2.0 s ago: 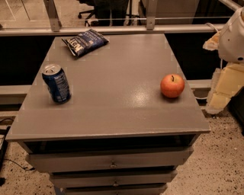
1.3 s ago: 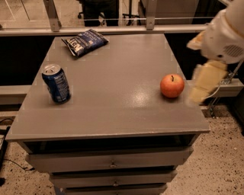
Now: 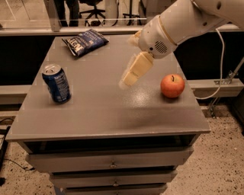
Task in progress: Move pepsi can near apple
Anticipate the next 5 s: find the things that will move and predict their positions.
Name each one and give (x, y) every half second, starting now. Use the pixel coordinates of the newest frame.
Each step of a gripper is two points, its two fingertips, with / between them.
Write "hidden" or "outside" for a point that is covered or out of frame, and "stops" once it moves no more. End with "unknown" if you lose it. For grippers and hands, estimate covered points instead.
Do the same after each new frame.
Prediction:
blue pepsi can: (57, 83) (57, 83) (57, 83) (57, 83) (57, 83) (60, 81) (74, 72) (91, 66) (97, 64) (109, 57) (130, 48)
robot gripper: (122, 86)/(129, 41) (97, 89)/(102, 47) (77, 93)/(81, 52) (59, 97)/(62, 56) (45, 95)/(47, 64) (47, 88)/(50, 64) (59, 75)/(65, 56) (77, 68)/(84, 48) (83, 66)/(90, 46) (95, 60)/(102, 39) (117, 51)/(124, 30)

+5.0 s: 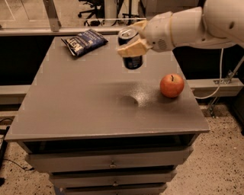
blue pepsi can: (130, 48) (145, 45) (159, 42) (170, 40) (174, 46) (176, 52) (175, 54) (176, 59) (177, 63) stops
robot gripper: (117, 51)/(124, 30) (132, 47)/(140, 27) (147, 42)/(155, 24) (159, 40)/(167, 23) (162, 45)/(171, 30) (164, 50)/(173, 36) (164, 52)/(173, 38) (162, 58)/(181, 38) (161, 64)/(188, 37) (162, 65)/(190, 36) (173, 64)/(202, 31)

